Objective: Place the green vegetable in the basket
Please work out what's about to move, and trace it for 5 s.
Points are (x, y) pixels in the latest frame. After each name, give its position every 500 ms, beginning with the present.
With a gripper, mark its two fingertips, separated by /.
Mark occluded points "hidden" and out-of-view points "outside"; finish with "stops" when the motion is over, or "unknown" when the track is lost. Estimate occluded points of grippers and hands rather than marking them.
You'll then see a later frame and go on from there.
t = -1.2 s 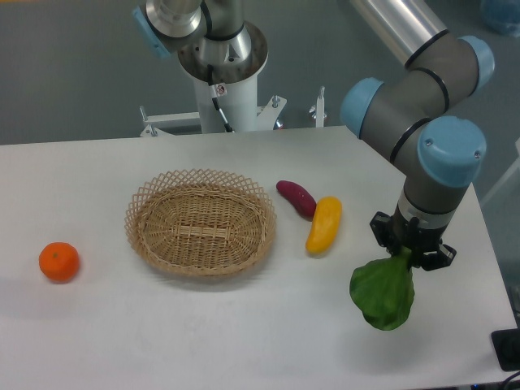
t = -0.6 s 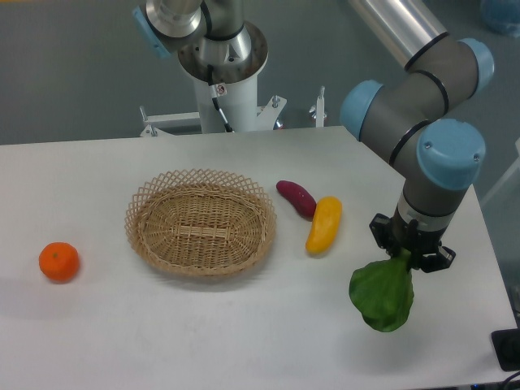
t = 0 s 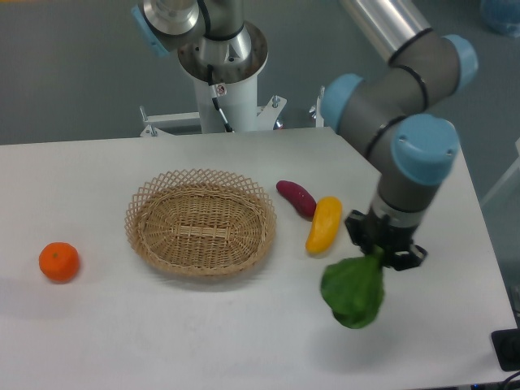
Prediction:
green bok choy: (361, 284) (294, 265) (234, 238) (194, 230) (181, 229) (181, 228) stops
gripper: (358, 269)/(356, 268) (294, 250)/(292, 249) (229, 222)/(228, 220) (194, 218)/(190, 214) (186, 218)/(179, 210) (196, 234)/(170, 201) (253, 258)/(219, 227) (319, 288)/(280, 258) (379, 287)/(336, 257) (419, 280)/(375, 248) (431, 275)/(388, 244)

